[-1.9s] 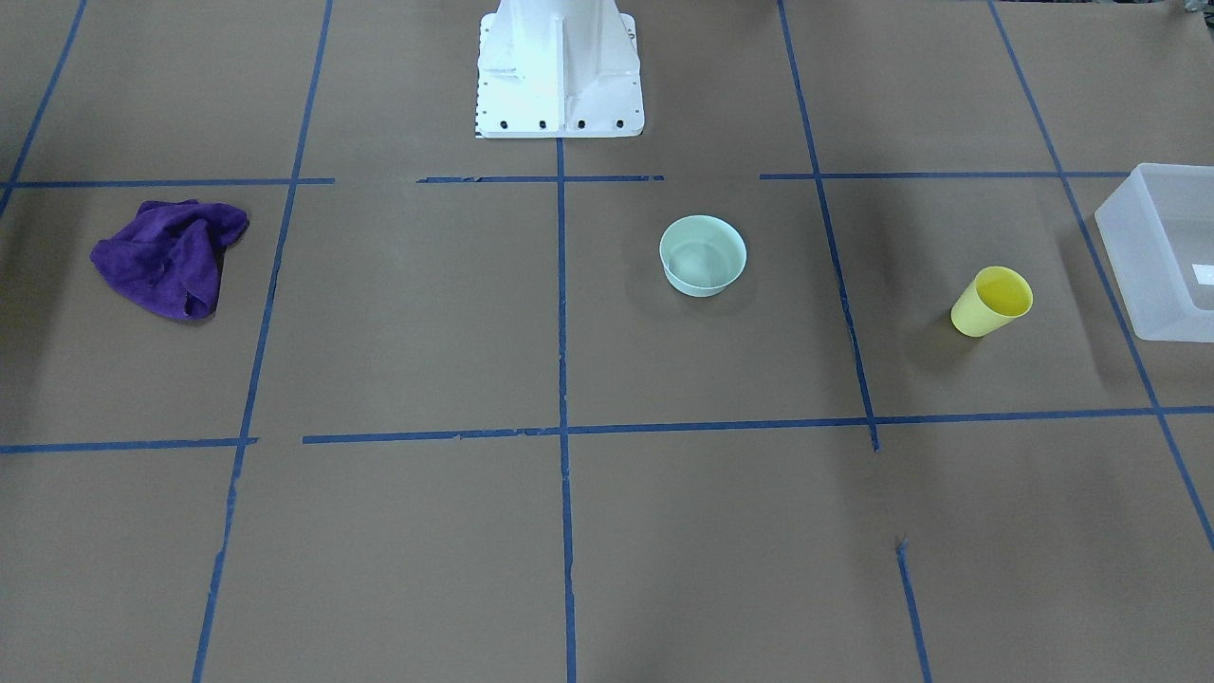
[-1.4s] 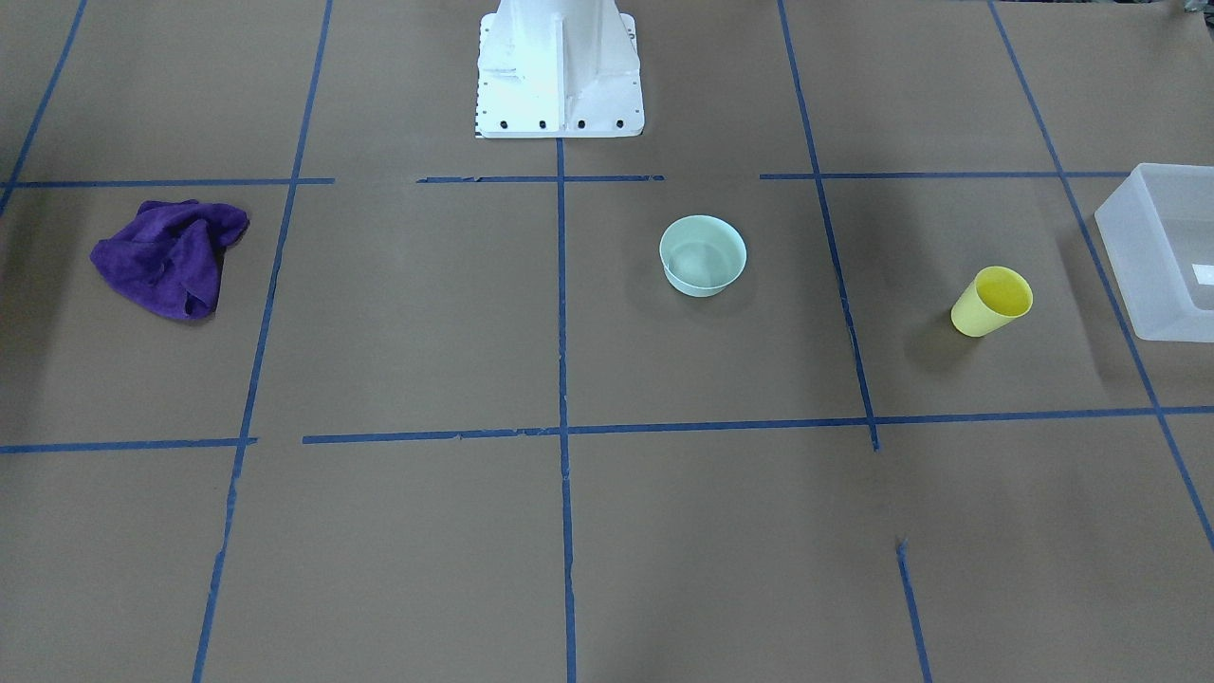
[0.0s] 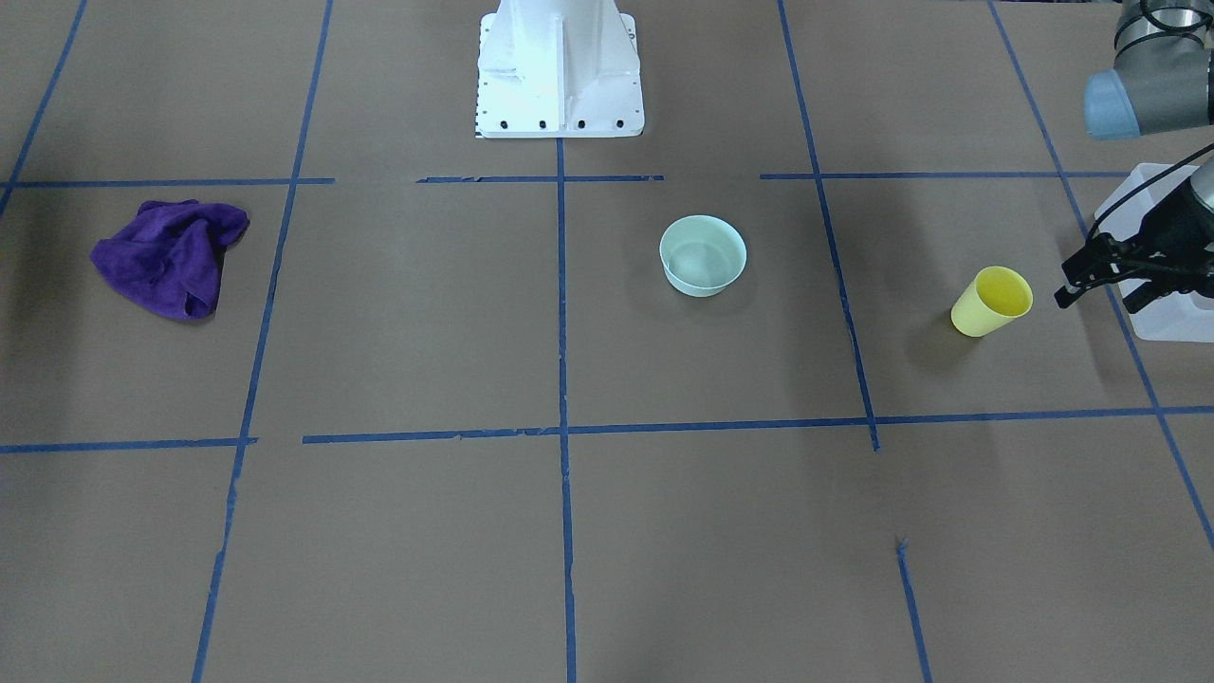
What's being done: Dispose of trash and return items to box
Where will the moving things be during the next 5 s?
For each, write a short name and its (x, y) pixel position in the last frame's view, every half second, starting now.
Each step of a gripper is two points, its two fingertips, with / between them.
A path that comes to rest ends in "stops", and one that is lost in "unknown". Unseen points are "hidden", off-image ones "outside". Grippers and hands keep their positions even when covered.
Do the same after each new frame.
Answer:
yellow cup: (990, 302) (990, 302) (990, 302) (990, 302) (992, 299) (1002, 284) (1034, 271) hidden hidden hidden hidden
robot's left gripper: (1121, 308)/(1058, 302) (1075, 294)/(1016, 290) (1056, 292)/(997, 288) (1045, 297)/(995, 293) (1016, 301)/(1006, 301) (1014, 290)/(1012, 290) (1098, 269)/(1096, 269) outside outside outside outside
robot's right gripper: outside outside outside outside outside outside outside outside (121, 268)/(49, 264) (183, 246)/(113, 246) (195, 231)/(126, 231)

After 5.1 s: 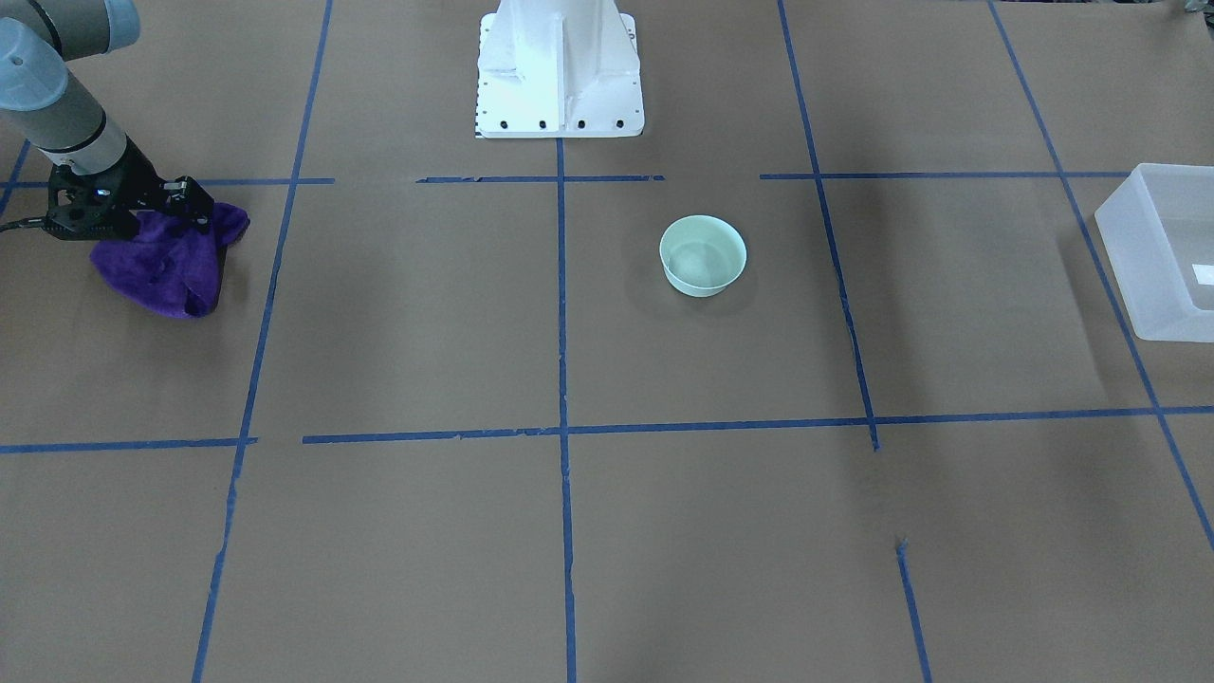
purple cloth: (171, 256) (168, 255) (161, 253) (116, 241) (74, 232) (51, 236) (28, 240) (8, 243) hidden hidden hidden
robot's left gripper: outside outside outside outside outside outside outside/(1208, 260) outside/(1200, 242) outside/(1211, 205) outside/(1174, 202) (1076, 241)/(1010, 221)
robot's right gripper: (195, 230)/(126, 230) (175, 230)/(141, 230) (136, 217)/(135, 217) (89, 207)/(87, 207) (11, 184)/(10, 184) outside outside outside outside outside outside

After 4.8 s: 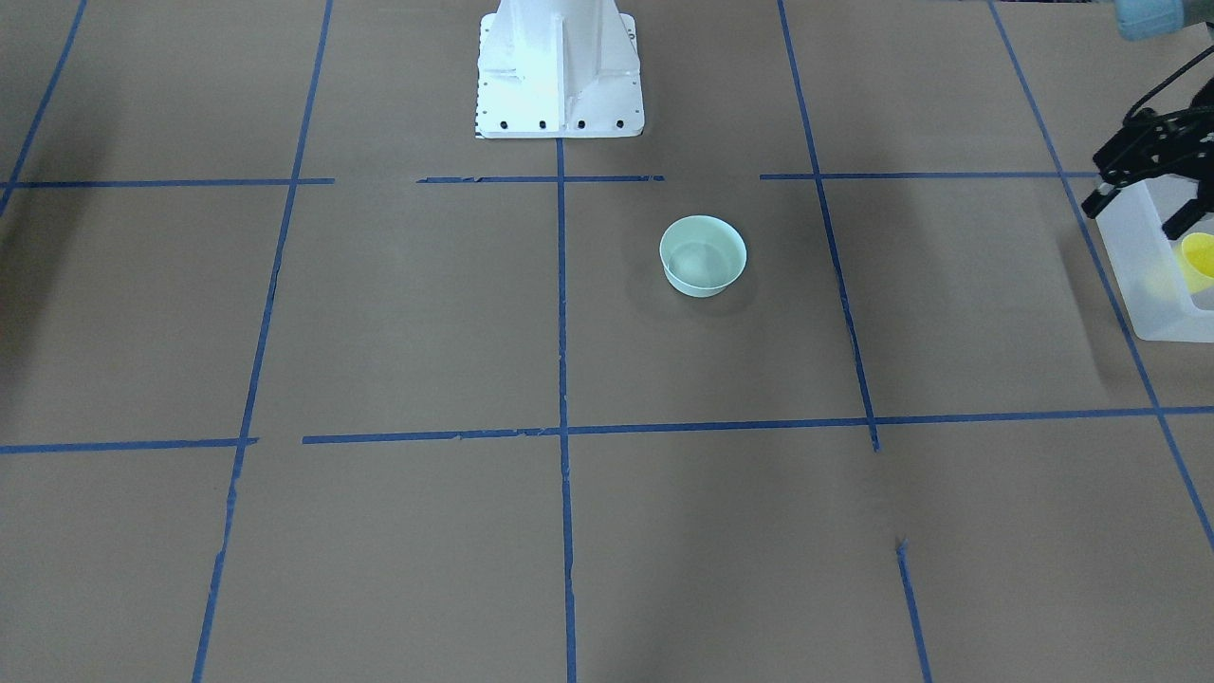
pale green bowl: (702, 256) (702, 256) (702, 256) (702, 256) (702, 256) (701, 258) (700, 260) (710, 257) (734, 245) (828, 248) (994, 265)
robot's left gripper: (1158, 235)/(1085, 215) (975, 248)/(914, 232) (900, 254)/(841, 241) (864, 263)/(806, 252) (789, 252)/(734, 247) (761, 258)/(706, 259) (751, 267)/(715, 268) (730, 264)/(728, 264) (752, 235)/(750, 235) (834, 254)/(832, 254) (948, 271)/(946, 271)

